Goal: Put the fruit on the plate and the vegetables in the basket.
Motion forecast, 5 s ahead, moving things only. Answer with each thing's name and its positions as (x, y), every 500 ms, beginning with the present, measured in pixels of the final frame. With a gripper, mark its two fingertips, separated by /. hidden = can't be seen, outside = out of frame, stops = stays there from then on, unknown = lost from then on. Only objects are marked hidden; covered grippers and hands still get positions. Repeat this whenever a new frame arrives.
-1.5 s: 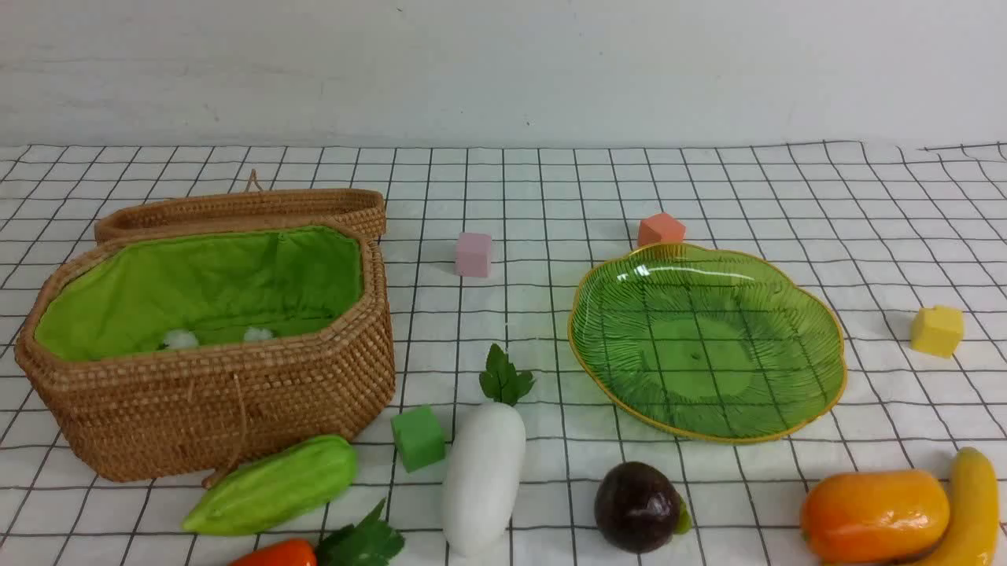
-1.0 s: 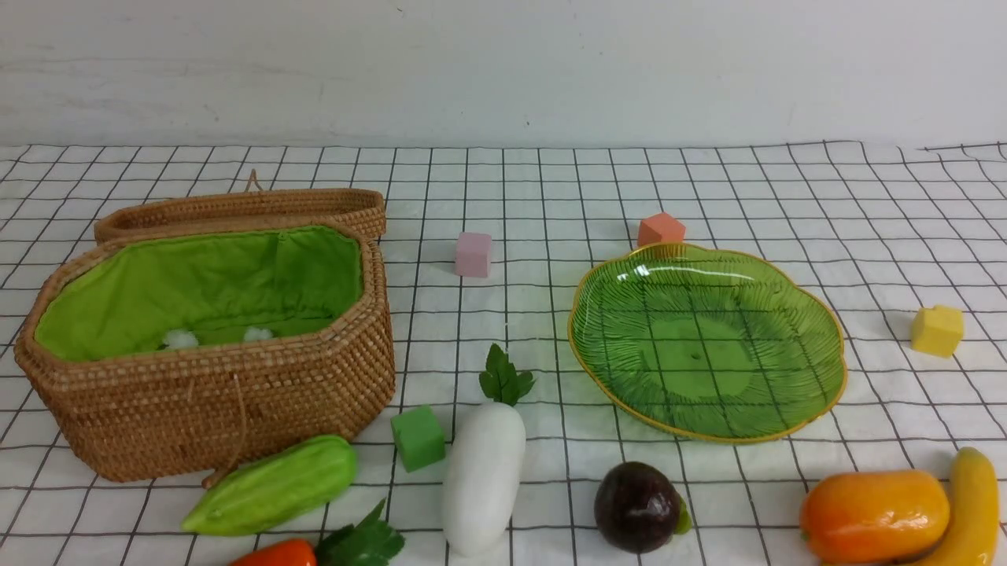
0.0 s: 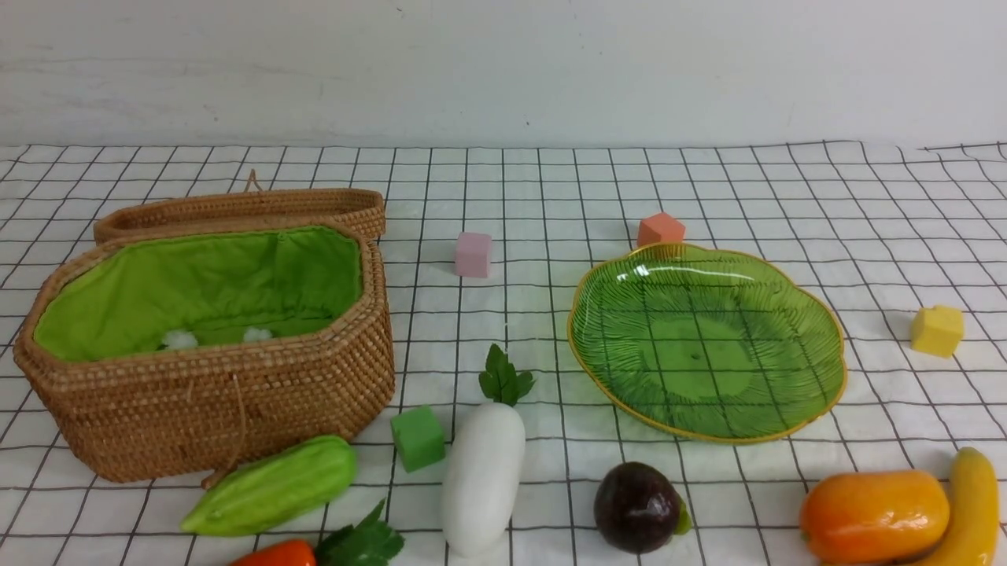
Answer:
orange carrot with leaves: (286, 561) (286, 561) (286, 561) (286, 561) (286, 561) (286, 562) (263, 519) (172, 312) (179, 237) hidden hidden
robot's left gripper: outside outside outside (138, 423)/(180, 429) outside (237, 551)/outside outside (155, 225)/(178, 278) (186, 216)/(220, 285) (268, 400)/(304, 465) (288, 455)/(325, 510)

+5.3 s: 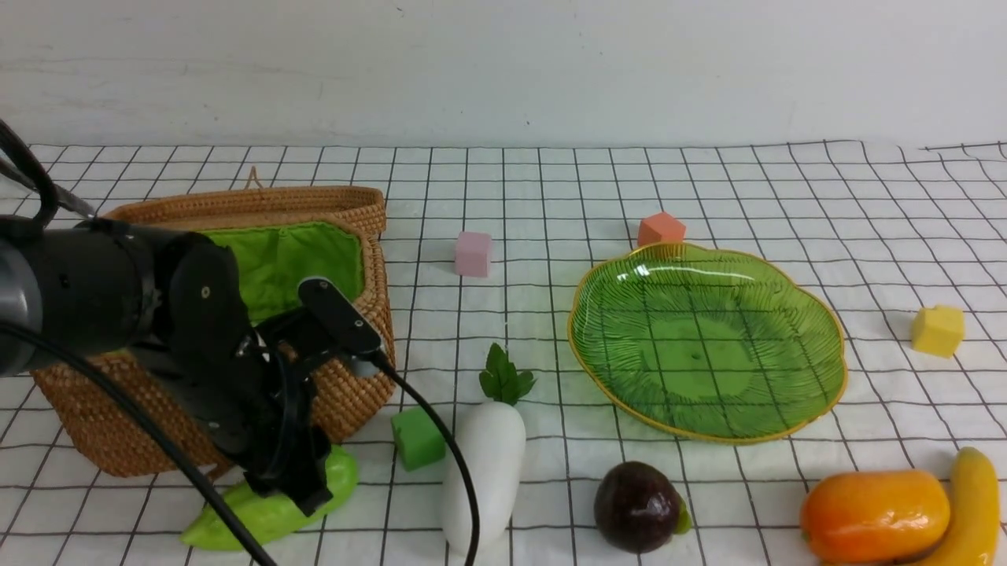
green gourd: (274, 500) (280, 535) (234, 435) (188, 335) (142, 236) (208, 290) hidden hidden hidden hidden hidden
white radish: (485, 467) (485, 467) (485, 467) (485, 467) (485, 467) (485, 467) (485, 467) (485, 467) (487, 468) (460, 390) (368, 275)
robot's left gripper: (294, 464)/(316, 497) (285, 470)/(285, 470) (279, 454)/(307, 500) (286, 515)/(310, 558) (177, 201)/(200, 258) (207, 216)/(252, 272) (298, 223)/(368, 246) (452, 419)/(537, 445) (461, 463)/(526, 485) (468, 469)/(530, 499) (271, 224)/(349, 235)

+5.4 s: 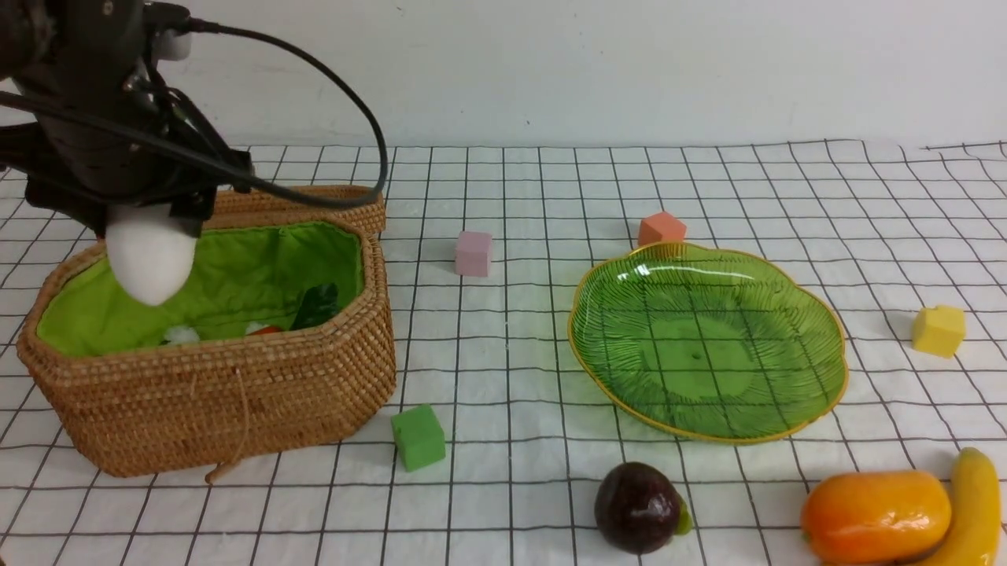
white radish: (153, 230) (178, 305) (191, 309) (205, 313) (219, 318) stops
robot's left gripper: (107, 215)/(189, 222) (13, 197)/(127, 203) outside outside outside outside outside stops

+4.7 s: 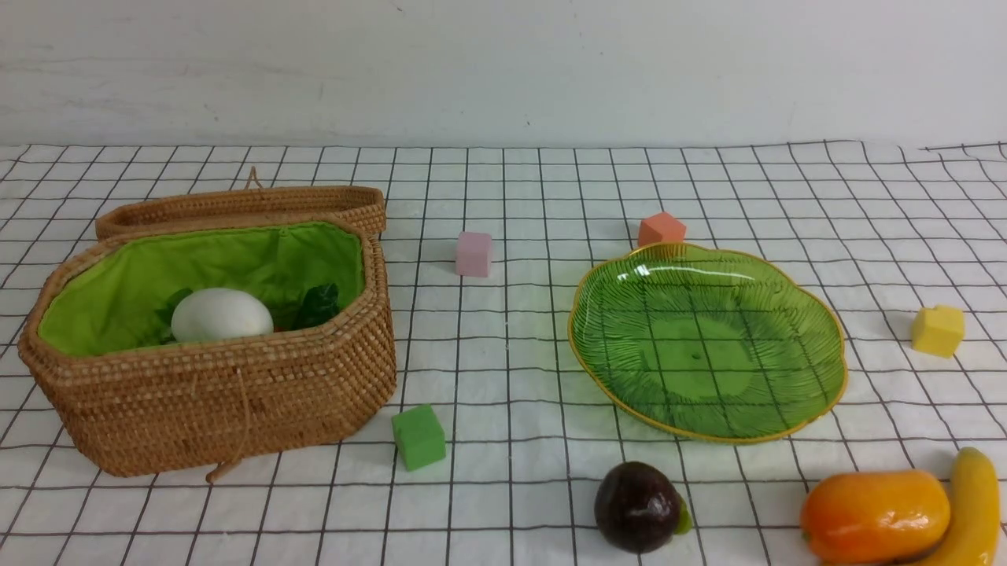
dark purple mangosteen: (639, 506) (639, 506) (639, 506) (639, 506) (644, 515) (682, 364) (739, 376) (719, 354) (728, 354) stops
yellow banana: (963, 531) (963, 531) (963, 531) (963, 531) (963, 531) (963, 531) (963, 531) (963, 532) (961, 535) (971, 427) (894, 330)
orange mango: (875, 514) (875, 514) (875, 514) (875, 514) (875, 514) (875, 514) (875, 514) (873, 514) (864, 516) (862, 483) (882, 509)
robot's right gripper: outside outside (944, 298)/(982, 300) (623, 474)/(690, 447) (606, 522)/(664, 495) (627, 372)/(688, 360) (714, 344)/(780, 356) (898, 367)/(982, 402) (938, 490)/(997, 532) (976, 433)/outside (887, 225)/(933, 233)

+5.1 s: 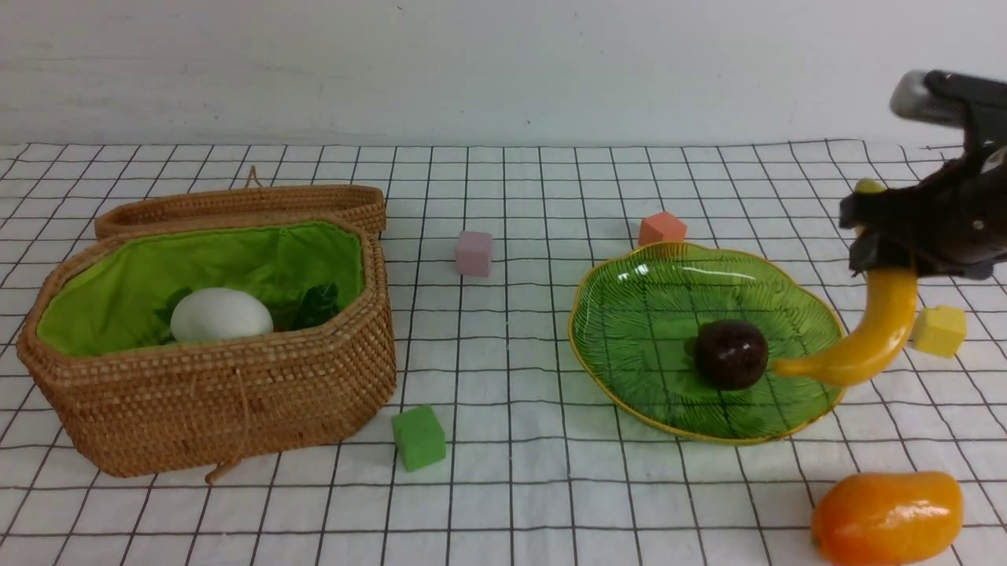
dark purple mangosteen: (728, 354) (695, 327) (689, 329) (689, 329) (689, 329) (689, 329) (686, 329) (669, 330) stops
yellow banana: (875, 311) (738, 360) (733, 357) (733, 357) (733, 357) (733, 357) (724, 352) (708, 352) stops
orange mango: (887, 517) (870, 494) (870, 497) (864, 491) (853, 476) (788, 234) (787, 321) (773, 327) stops
robot's right gripper: (857, 254)/(900, 260) (802, 295)/(879, 311) (907, 491)/(948, 441) (877, 532)/(884, 459) (858, 542)/(867, 483) (749, 282)/(800, 256) (749, 334)/(817, 320) (850, 286)/(889, 281) (966, 259)/(966, 259) outside outside

